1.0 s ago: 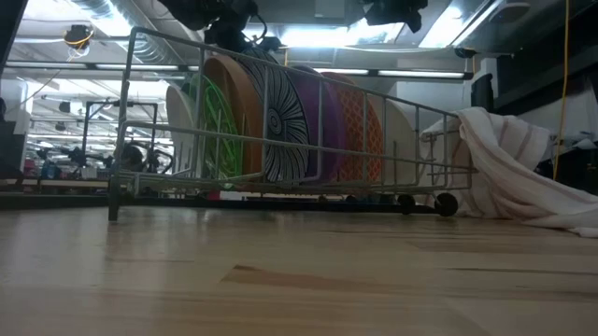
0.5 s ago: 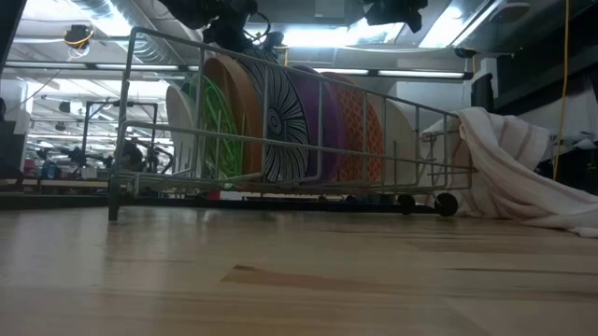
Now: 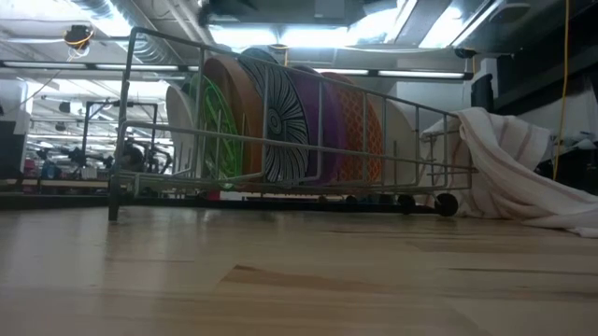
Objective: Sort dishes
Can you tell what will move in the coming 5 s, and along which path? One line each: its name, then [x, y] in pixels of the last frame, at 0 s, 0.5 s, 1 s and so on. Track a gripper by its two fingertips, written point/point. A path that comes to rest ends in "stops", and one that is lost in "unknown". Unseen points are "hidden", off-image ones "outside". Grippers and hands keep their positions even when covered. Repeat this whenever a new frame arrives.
left gripper: outside outside [192, 6]/[163, 49] [164, 22]/[139, 74] [151, 48]/[133, 71] [151, 56]/[139, 66] [156, 62]/[147, 66] [160, 75]/[154, 66] stops
right gripper: outside outside [490, 9]/[525, 51] [481, 23]/[517, 66] [480, 43]/[507, 69] [467, 53]/[497, 88] [459, 72]/[482, 97] [458, 105]/[461, 94] stops

